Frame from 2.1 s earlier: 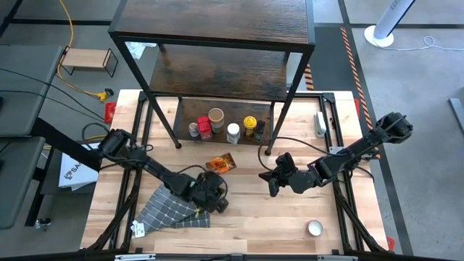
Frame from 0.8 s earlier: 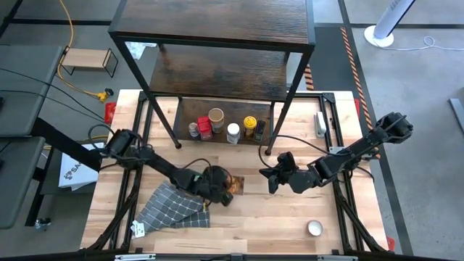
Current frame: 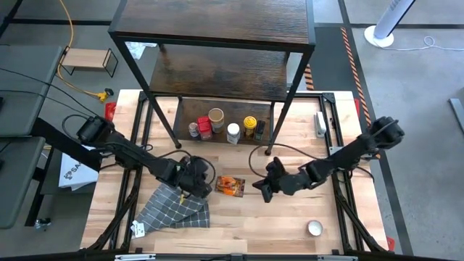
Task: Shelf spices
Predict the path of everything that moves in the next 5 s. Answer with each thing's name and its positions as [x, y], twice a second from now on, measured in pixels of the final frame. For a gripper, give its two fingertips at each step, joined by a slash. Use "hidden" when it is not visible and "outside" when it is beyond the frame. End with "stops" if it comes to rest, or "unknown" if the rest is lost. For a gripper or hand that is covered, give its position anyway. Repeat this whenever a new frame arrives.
orange spice packet: [230, 186] [230, 186] [233, 185] [238, 186] [241, 190] [244, 194] [247, 199] [251, 204] [253, 206] [253, 207] [254, 191]
robot's left gripper: [207, 175]/[207, 175] [211, 181]/[211, 181] [218, 190]/[218, 190] [222, 180]/[222, 180] [224, 175]/[224, 175] [237, 175]/[237, 175] [238, 173]/[238, 173] [229, 204]/[229, 204] [246, 208]/[246, 208] [244, 205]/[244, 205] [226, 174]/[226, 174]
robot's right gripper: [252, 185]/[253, 185] [246, 184]/[250, 182] [249, 187]/[254, 185] [249, 184]/[253, 181] [247, 174]/[252, 172] [249, 182]/[253, 180] [253, 197]/[257, 193] [257, 201]/[261, 198] [250, 205]/[253, 202] [250, 203]/[250, 203] [253, 188]/[253, 188]

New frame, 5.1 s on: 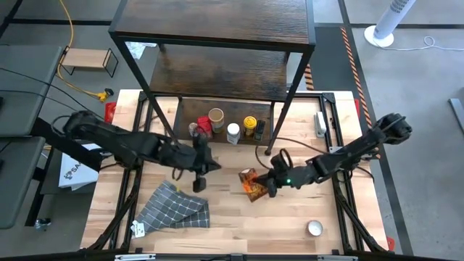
orange spice packet: [254, 185] [251, 169] [250, 157] [250, 151] [251, 147] [248, 145] [228, 153] [226, 161] [242, 164] [252, 165] hidden
robot's left gripper: [222, 168]/[222, 168] [222, 157]/[222, 166] [235, 152]/[237, 161] [241, 143]/[245, 149] [246, 145]/[249, 151] [247, 145]/[247, 145] [223, 155]/[223, 155] [222, 167]/[222, 167] [241, 168]/[241, 168] [244, 164]/[244, 164] [250, 158]/[250, 158]
robot's right gripper: [253, 181]/[253, 181] [251, 166]/[251, 166] [253, 154]/[253, 154] [254, 148]/[254, 148] [255, 143]/[255, 143] [256, 142]/[256, 141] [263, 154]/[264, 145] [266, 164]/[267, 149] [260, 174]/[259, 160] [257, 176]/[256, 161] [255, 172]/[256, 159]

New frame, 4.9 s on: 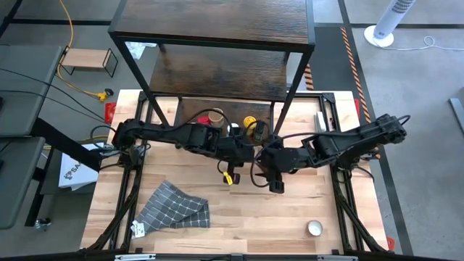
orange spice packet: hidden hidden hidden hidden [232, 139] [215, 127] [211, 125] [208, 126] [191, 130] [182, 130] [179, 123]
robot's left gripper: [249, 158]/[249, 158] [250, 160]/[250, 160] [237, 155]/[237, 161] [216, 149]/[219, 163] [210, 143]/[213, 151] [208, 119]/[203, 127] [207, 118]/[203, 125] [207, 119]/[207, 119] [187, 125]/[187, 125] [178, 127]/[178, 127] [175, 118]/[175, 118]
robot's right gripper: [255, 175]/[256, 161] [257, 163]/[257, 161] [263, 162]/[263, 160] [250, 159]/[250, 157] [233, 140]/[234, 138] [220, 128]/[221, 127] [217, 126]/[217, 125] [217, 129]/[218, 126] [237, 131]/[242, 122] [239, 141]/[245, 132] [250, 148]/[257, 139]

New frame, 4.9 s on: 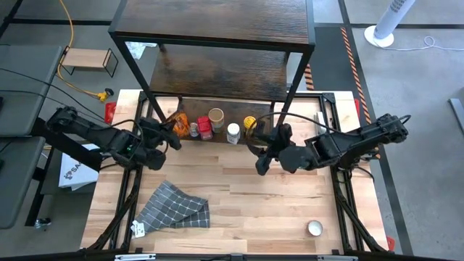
orange spice packet: [178, 124] [181, 121] [185, 120] [183, 121] [186, 125] [189, 128] stops
small silver-lidded shaker: [194, 130] [196, 129] [202, 130] stops
robot's left gripper: [175, 120]/[175, 120] [176, 116]/[176, 116] [183, 119]/[183, 119] [177, 114]/[177, 114] [184, 120]/[184, 120] [185, 124]/[187, 125] [182, 119]/[189, 121] [177, 113]/[186, 115] [175, 107]/[184, 109] [180, 104]/[189, 106] [191, 124]/[195, 130]
robot's right gripper: [248, 146]/[255, 137] [258, 149]/[265, 140] [262, 149]/[270, 140] stops

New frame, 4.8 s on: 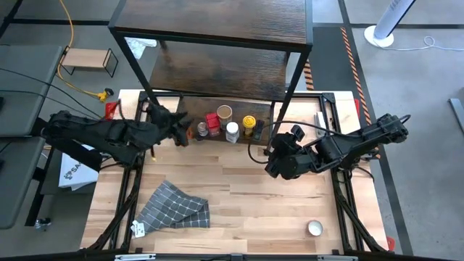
orange spice packet: [188, 130] [188, 130] [188, 130] [188, 130] [188, 130] [195, 132] [202, 140] [206, 162] [210, 188] [210, 193] [210, 193]
dark wooden shelf unit: [216, 65] [216, 65] [216, 65] [216, 65] [216, 65] [228, 66] [235, 69] [238, 71] stops
small silver-lidded shaker: [202, 129] [202, 129] [202, 129] [202, 129] [202, 129] [210, 131] [215, 135] [216, 139] [218, 142] stops
red-lidded spice container: [212, 125] [212, 125] [212, 125] [212, 125] [212, 125] [220, 125] [225, 129] [227, 133] [229, 136] stops
tan-lidded jar: [225, 116] [225, 116] [225, 116] [225, 116] [225, 116] [232, 117] [236, 120] [238, 123] stops
white spice bottle: [232, 132] [232, 132] [232, 132] [232, 132] [232, 132] [240, 133] [246, 135] [249, 137] stops
yellow-lidded spice jar: [249, 125] [249, 125] [249, 125] [249, 125] [249, 125] [256, 125] [262, 127] [264, 128] stops
black-topped spice tin: [258, 130] [258, 130] [258, 130] [258, 130] [258, 130] [266, 129] [272, 129] [274, 130] stops
robot's left gripper: [187, 110]/[194, 115] [185, 144]/[184, 150] [165, 141]/[165, 141] [154, 115]/[154, 115] [154, 104]/[154, 104] [167, 104]/[167, 104] [172, 110]/[172, 110] [165, 125]/[165, 125] [162, 143]/[162, 143] [179, 195]/[179, 195] [196, 191]/[199, 195]
robot's right gripper: [263, 149]/[270, 140] [261, 153]/[269, 145] [273, 169]/[276, 165] [283, 163]/[283, 163] [293, 148]/[293, 148] [293, 147]/[293, 147] [284, 148]/[284, 148] [299, 156]/[299, 156] [282, 172]/[282, 172] [276, 176]/[276, 176] [274, 175]/[274, 175]

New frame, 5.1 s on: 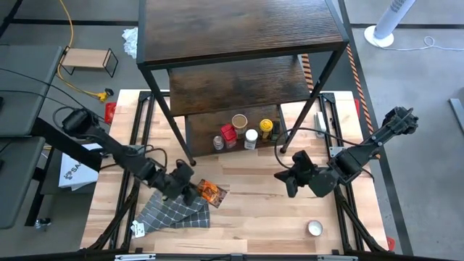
orange spice packet: [210, 193] [210, 193] [210, 193] [218, 196] [218, 196] [218, 196] [218, 196] [222, 196] [224, 188] [225, 179] [226, 170]
robot's left gripper: [198, 189]/[202, 194] [191, 186]/[198, 193] [197, 184]/[205, 190] [204, 188]/[205, 188] [207, 190]/[208, 191] [203, 184]/[210, 190] [205, 188]/[213, 195] [211, 193]/[213, 195] [215, 191]/[215, 191] [212, 164]/[212, 165] [218, 166]/[218, 167]
robot's right gripper: [274, 175]/[274, 175] [279, 177]/[279, 177] [282, 179]/[282, 179] [282, 179]/[282, 179] [282, 185]/[282, 185] [282, 184]/[282, 184] [282, 184]/[282, 184] [282, 184]/[282, 184] [277, 192]/[277, 192] [259, 176]/[261, 172] [246, 169]/[247, 169]

